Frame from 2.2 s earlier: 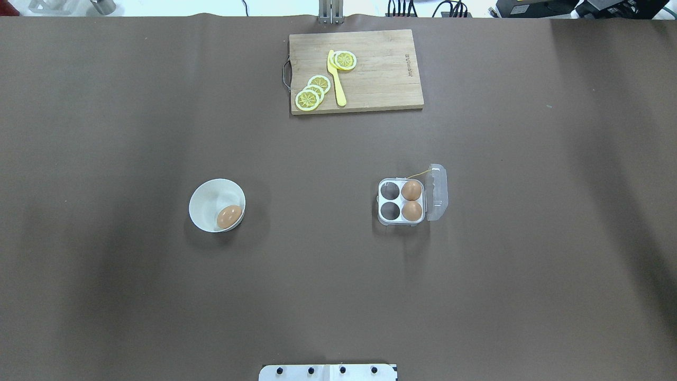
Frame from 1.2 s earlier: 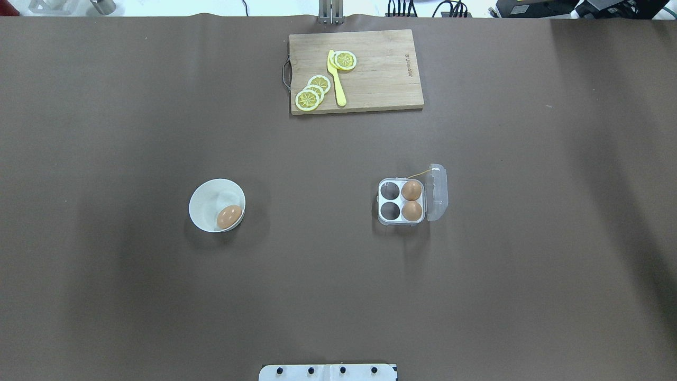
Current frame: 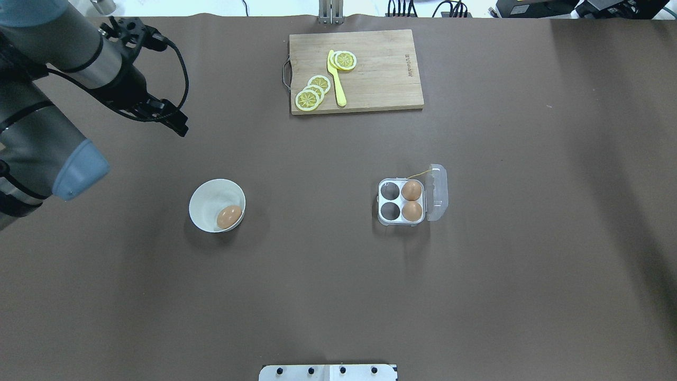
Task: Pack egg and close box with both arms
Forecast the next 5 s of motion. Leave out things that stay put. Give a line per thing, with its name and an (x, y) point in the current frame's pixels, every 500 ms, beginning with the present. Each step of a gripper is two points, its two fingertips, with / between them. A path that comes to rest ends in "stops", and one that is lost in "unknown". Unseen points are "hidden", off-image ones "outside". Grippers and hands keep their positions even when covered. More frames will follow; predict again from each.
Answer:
brown egg: (228, 216) (228, 216) (228, 216) (228, 216) (228, 216) (228, 217) (226, 219) (224, 219) (227, 208) (232, 192) (263, 171)
robot's left gripper: (150, 119)/(185, 134) (190, 163)/(222, 181) (202, 186)/(230, 203) (208, 195)/(233, 212) (211, 201)/(235, 217) (213, 204)/(234, 219) (214, 209)/(235, 224) (216, 213)/(234, 226) (219, 214)/(234, 225) (224, 189)/(240, 200) (264, 160)/(282, 168)

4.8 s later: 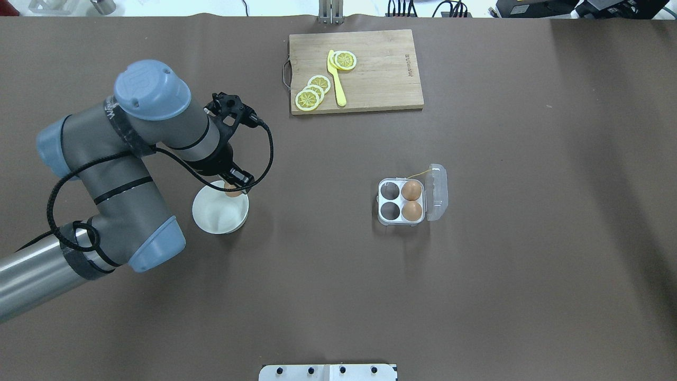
brown egg: (234, 187) (303, 155) (354, 155) (377, 172) (382, 181) (383, 180) (381, 186) (385, 193) (392, 208) stops
robot's left gripper: (243, 170)/(260, 180) (296, 147)/(313, 152) (345, 156)/(364, 158) (372, 174)/(391, 175) (378, 185)/(396, 185) (377, 181)/(396, 181) (375, 186)/(393, 186) (377, 193)/(396, 193) (375, 193)/(400, 193) (367, 187)/(403, 188) (329, 164)/(365, 166)

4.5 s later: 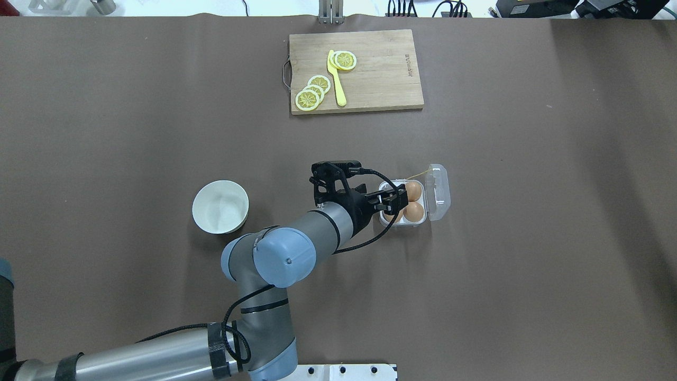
robot's left gripper: (366, 187)/(402, 188) (326, 163)/(362, 165) (238, 108)/(272, 116) (132, 45)/(166, 56) outside/(31, 16) outside outside outside outside outside outside
robot's right gripper: outside outside outside outside outside outside outside (615, 174)/(626, 168) (549, 201)/(555, 197) (498, 201)/(504, 196) (474, 187)/(481, 180)

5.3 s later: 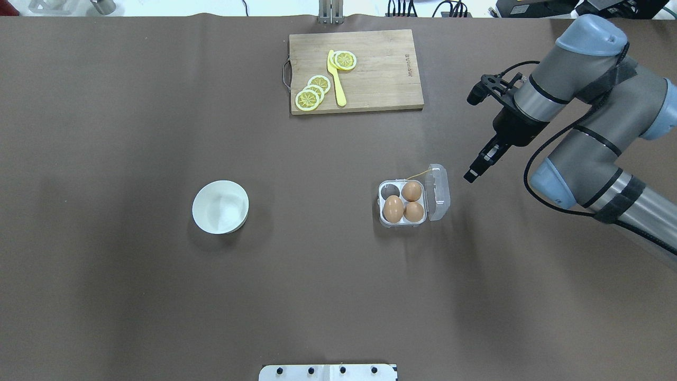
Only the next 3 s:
robot's right gripper: (466, 180)/(471, 174) (442, 182)/(448, 177) (426, 193)/(432, 186) (412, 197)/(420, 189) (456, 146)/(477, 132) (565, 102)/(596, 91) (642, 90)/outside

